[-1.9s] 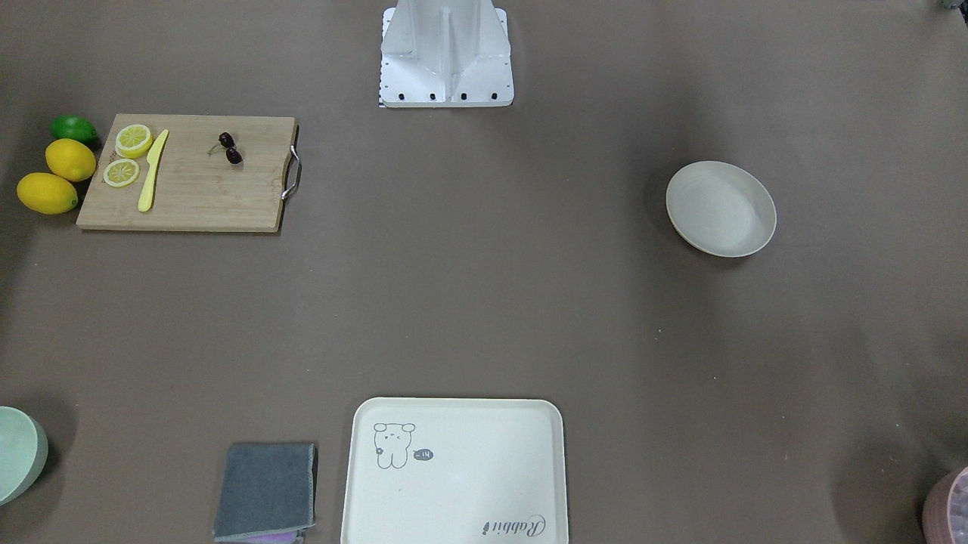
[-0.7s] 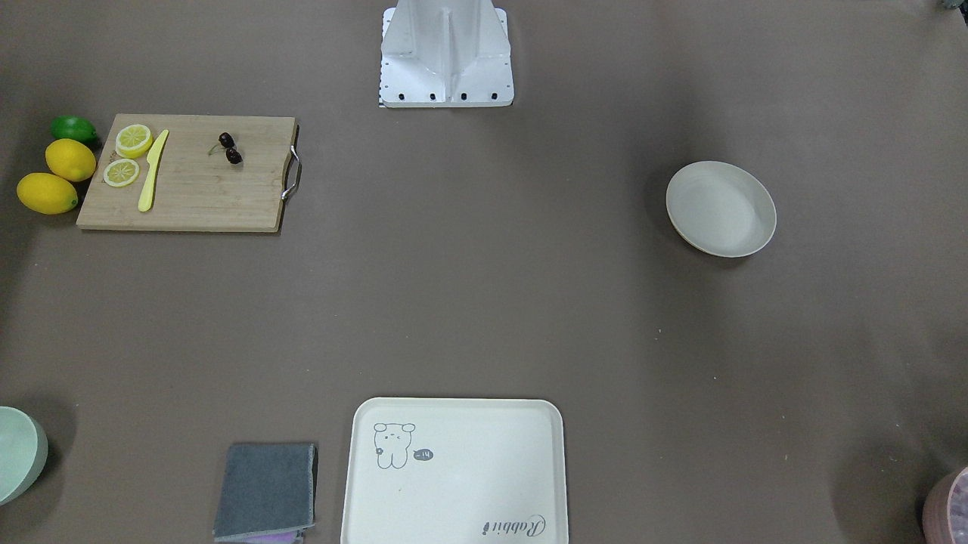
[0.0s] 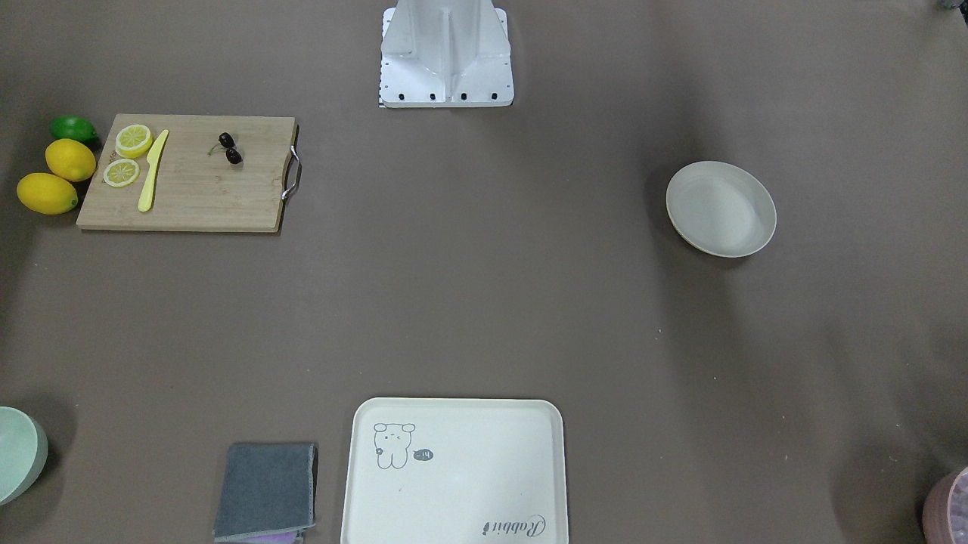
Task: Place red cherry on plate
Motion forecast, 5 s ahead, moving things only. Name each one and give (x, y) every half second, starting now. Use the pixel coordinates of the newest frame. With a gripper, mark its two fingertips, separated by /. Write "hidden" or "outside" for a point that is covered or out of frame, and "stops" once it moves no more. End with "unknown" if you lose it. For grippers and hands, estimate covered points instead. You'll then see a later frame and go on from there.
robot's left gripper: outside (962, 169)/(939, 139) (949, 180)/(917, 154) (909, 211)/(875, 190) (853, 223)/(818, 205) (825, 229)/(791, 212) (796, 229)/(764, 213) (777, 226)/(751, 213) (764, 225)/(759, 222) (768, 226)/(767, 226) (760, 217)/(759, 216)

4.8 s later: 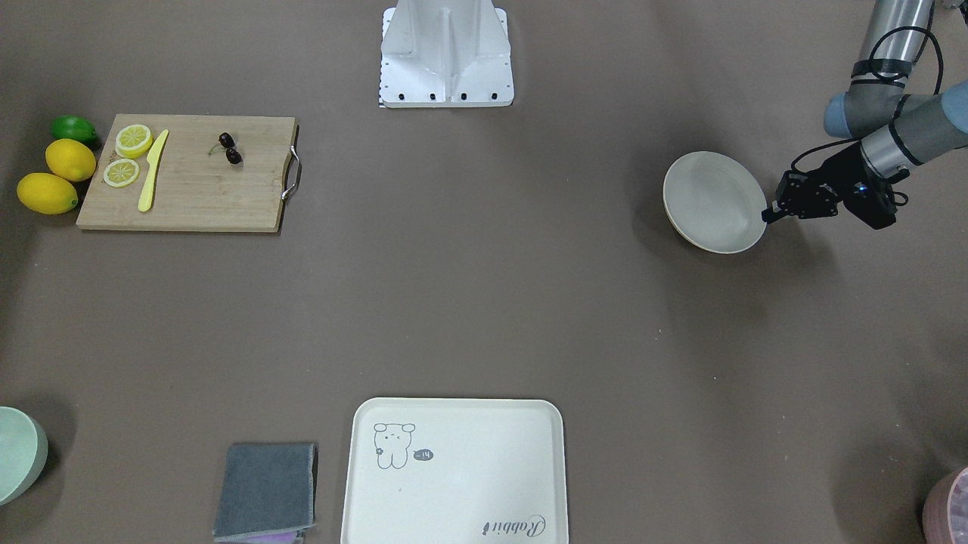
round cream plate: (715, 202) (699, 205) (658, 210) (570, 219) (482, 228) (468, 234) stops
robot's left gripper: (762, 220)/(761, 219) (759, 218)/(758, 217) (716, 236)/(714, 235) (600, 253)/(598, 253) (533, 239)/(532, 238) (522, 241)/(520, 240) (521, 249)/(517, 248) (557, 251)/(511, 238) (697, 244)/(650, 227) (883, 221)/(842, 200) (945, 205)/(909, 184)

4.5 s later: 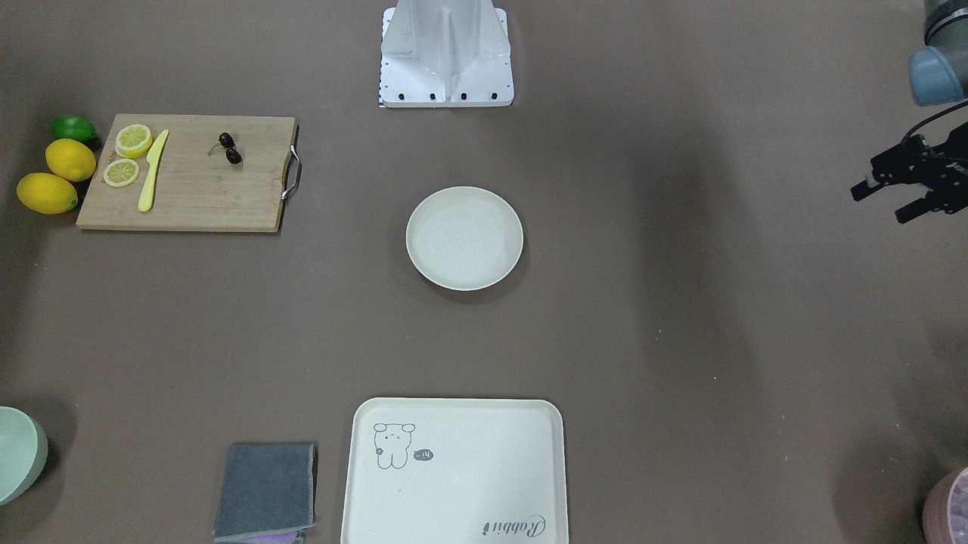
robot's left gripper: (894, 219)/(852, 198) (946, 203)/(911, 182) (949, 191)/(916, 170) (951, 187)/(918, 166) (962, 190)/(927, 169) (966, 192)/(931, 172) stops
robot's right gripper: outside outside outside (7, 70)/outside (168, 105)/(104, 113) (245, 130)/(187, 136) (243, 141)/(189, 148) (237, 152)/(187, 159) (248, 149)/(200, 155) (250, 148)/(208, 153) (247, 147)/(211, 152)

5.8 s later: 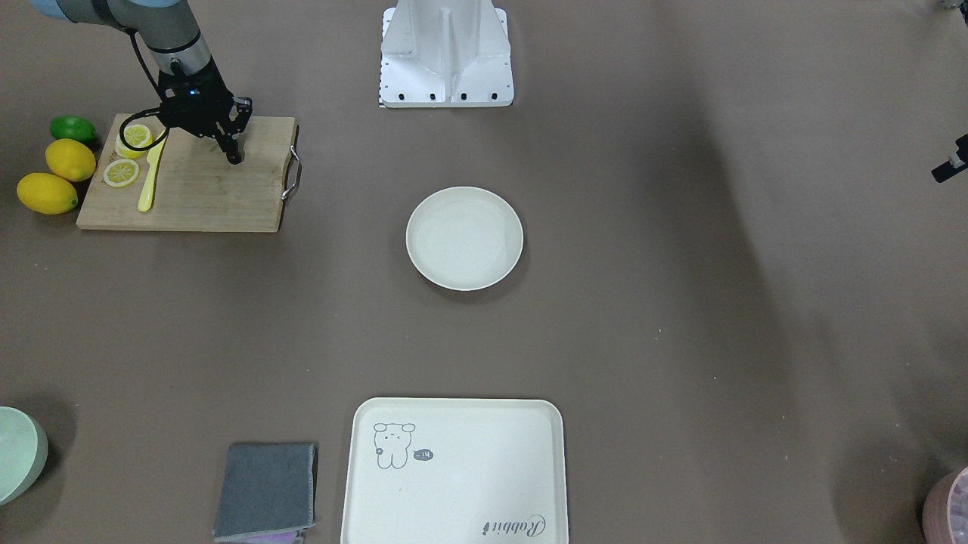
pair of dark red cherries: (230, 150) (231, 144) (260, 135) (292, 125) (324, 115) (403, 147) (445, 178) (472, 207) (470, 222) stops
robot's left gripper: outside/(934, 179) outside/(935, 178) outside/(934, 177) outside/(933, 178) outside/(935, 178) outside/(944, 177) outside/(947, 175) outside/(952, 174) stops
robot's right gripper: (236, 150)/(228, 151) (233, 139)/(226, 140) (206, 107)/(199, 108) (206, 85)/(197, 86) (313, 97)/(304, 98) (408, 134)/(399, 134) (458, 180)/(451, 180) (477, 205)/(470, 205) (471, 218)/(465, 218) (467, 227)/(450, 228) (489, 219)/(438, 220)

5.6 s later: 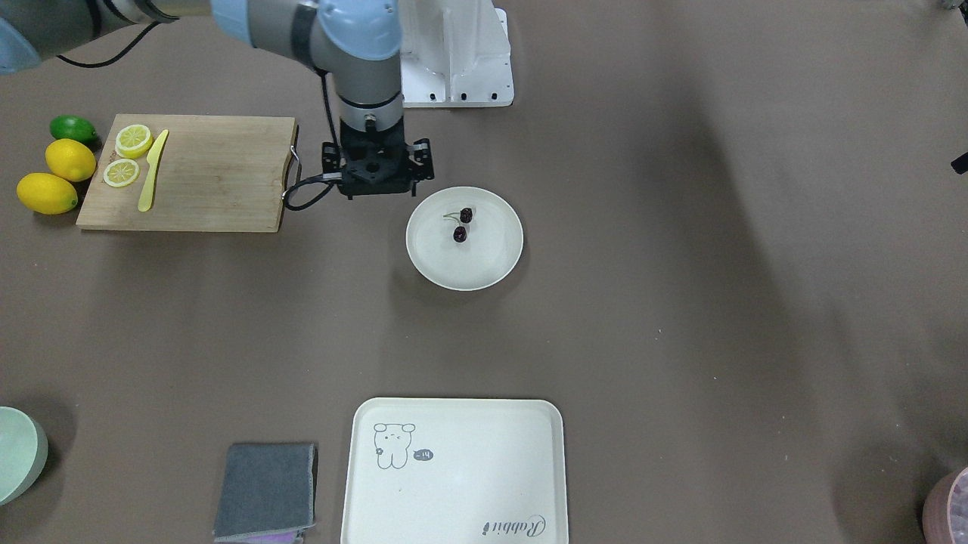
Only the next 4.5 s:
robot's left gripper: outside/(954, 170) outside/(945, 171) outside/(935, 173) (956, 194)/(915, 175) (946, 182)/(904, 166) outside/(935, 148) outside/(936, 144) outside/(933, 161) outside/(950, 194) outside
robot's right gripper: (413, 196)/(355, 198) (239, 222)/(171, 231) (57, 219)/outside outside outside outside outside outside outside outside

